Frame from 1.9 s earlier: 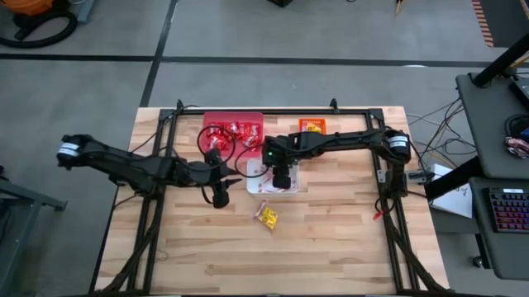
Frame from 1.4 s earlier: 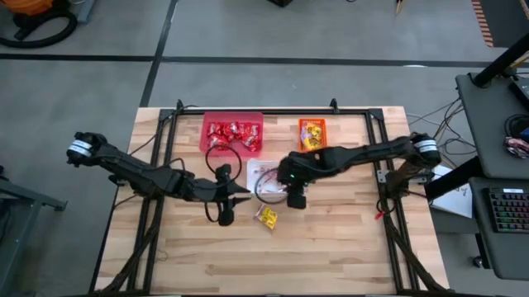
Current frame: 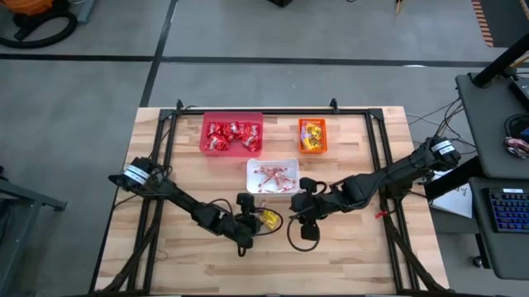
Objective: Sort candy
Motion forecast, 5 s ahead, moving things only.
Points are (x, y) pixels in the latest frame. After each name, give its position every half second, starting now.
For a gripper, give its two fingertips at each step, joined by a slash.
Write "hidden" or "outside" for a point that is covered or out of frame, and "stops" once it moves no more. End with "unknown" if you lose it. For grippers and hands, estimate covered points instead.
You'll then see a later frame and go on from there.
yellow candy packet: (269, 218) (270, 219) (273, 218) (275, 218) (276, 217) (276, 216) (275, 225) (273, 233) (272, 242) (271, 240) (270, 230)
robot's left gripper: (263, 212)/(263, 223) (265, 215)/(264, 219) (272, 219)/(272, 219) (273, 219)/(273, 219) (274, 219)/(274, 219) (275, 219)/(275, 219) (272, 218)/(272, 218) (256, 225)/(255, 227) (270, 226)/(266, 241) (274, 234)/(273, 239) (269, 233)/(269, 233)
robot's right gripper: (291, 217)/(291, 210) (290, 215)/(291, 208) (288, 218)/(288, 211) (284, 228)/(284, 221) (279, 227)/(280, 219) (278, 219)/(279, 216) (279, 223)/(279, 223) (281, 254)/(281, 254) (278, 245)/(278, 245) (278, 244)/(278, 244) (276, 230)/(276, 230)

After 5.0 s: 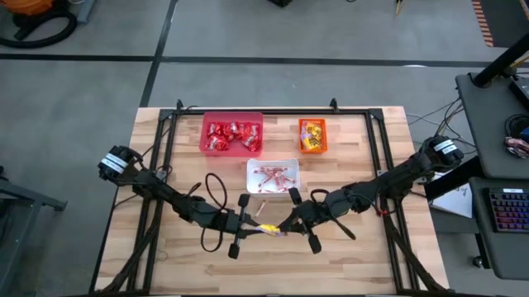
yellow candy packet: (270, 230) (269, 229) (270, 230) (270, 229) (271, 227) (269, 217) (270, 212) (273, 211) (279, 200) (302, 146) (310, 138)
robot's left gripper: (269, 233)/(269, 233) (266, 231)/(266, 232) (265, 221)/(263, 232) (268, 220)/(265, 235) (271, 225)/(270, 231) (271, 222)/(271, 222) (272, 213)/(272, 214) (275, 214)/(275, 214) (273, 211)/(274, 215) (259, 194)/(260, 200) (256, 192)/(257, 197)
robot's right gripper: (276, 230)/(276, 230) (276, 227)/(276, 227) (278, 232)/(278, 232) (277, 228)/(277, 228) (277, 228)/(277, 228) (277, 225)/(275, 215) (277, 217)/(277, 204) (275, 213)/(275, 211) (278, 206)/(278, 206) (304, 147)/(304, 147) (314, 127)/(314, 127)

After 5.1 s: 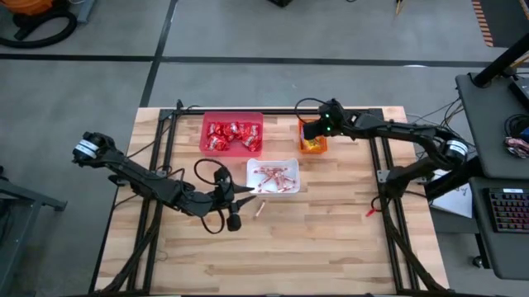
pink candy roll: (260, 210) (260, 210) (260, 210) (260, 210) (258, 211) (254, 214) (256, 213) (264, 211) (268, 206) stops
robot's left gripper: (255, 190)/(256, 195) (253, 190)/(255, 195) (249, 205)/(250, 210) (252, 214)/(253, 221) (257, 207)/(261, 216) (255, 210)/(257, 216) (255, 216)/(255, 217) (258, 214)/(258, 214) (263, 210)/(263, 210) stops
robot's right gripper: (312, 127)/(312, 127) (309, 128)/(314, 127) (313, 125)/(320, 123) (307, 140)/(313, 136) (305, 147)/(311, 142) (305, 147)/(311, 142) (302, 157)/(307, 150) (290, 195)/(290, 185) (276, 209)/(275, 198) stops

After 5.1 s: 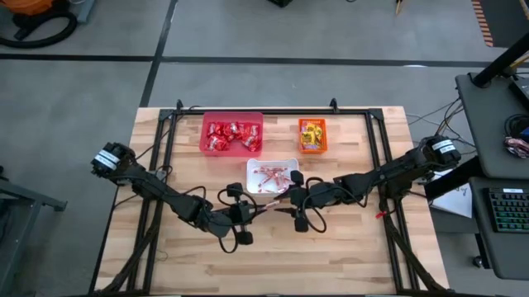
pink candy roll: (270, 205) (271, 205) (274, 191) hidden hidden hidden hidden (269, 177) stops
robot's left gripper: (266, 207)/(266, 207) (266, 207)/(266, 207) (261, 199)/(264, 207) (243, 187)/(245, 195) (229, 180)/(230, 185) (226, 178)/(227, 183) (219, 185)/(219, 190) (209, 183)/(209, 188) (206, 180)/(206, 184) (200, 155)/(202, 158) (201, 156)/(203, 159)
robot's right gripper: (274, 209)/(274, 200) (274, 206)/(274, 205) (276, 195)/(276, 193) (279, 167)/(279, 166) (270, 166)/(271, 164) (270, 173)/(270, 168) (272, 179)/(272, 174) (294, 175)/(294, 169) (312, 174)/(312, 168) (319, 168)/(319, 163) (320, 160)/(321, 155)

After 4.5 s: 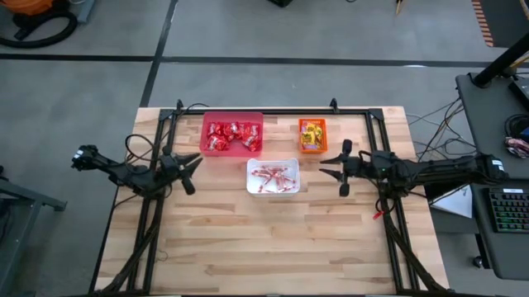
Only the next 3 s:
robot's right gripper: (319, 169)/(319, 164) (319, 161)/(320, 155) (336, 165)/(336, 160) (333, 178)/(333, 173) stops

